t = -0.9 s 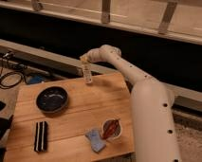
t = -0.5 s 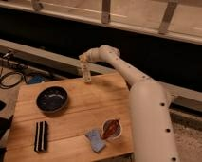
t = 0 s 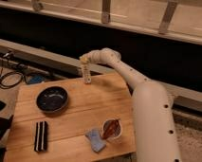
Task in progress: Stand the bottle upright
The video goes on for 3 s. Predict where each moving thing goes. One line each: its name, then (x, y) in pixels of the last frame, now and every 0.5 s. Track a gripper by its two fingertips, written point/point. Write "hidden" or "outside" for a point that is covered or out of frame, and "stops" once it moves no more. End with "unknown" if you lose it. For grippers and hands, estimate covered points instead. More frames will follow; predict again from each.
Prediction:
robot's right gripper: (81, 58)/(83, 57) (78, 61)/(88, 55) (82, 57)/(88, 54) (85, 56)/(86, 55) (84, 56)/(85, 55) (80, 59)/(89, 54) (77, 60)/(90, 52)

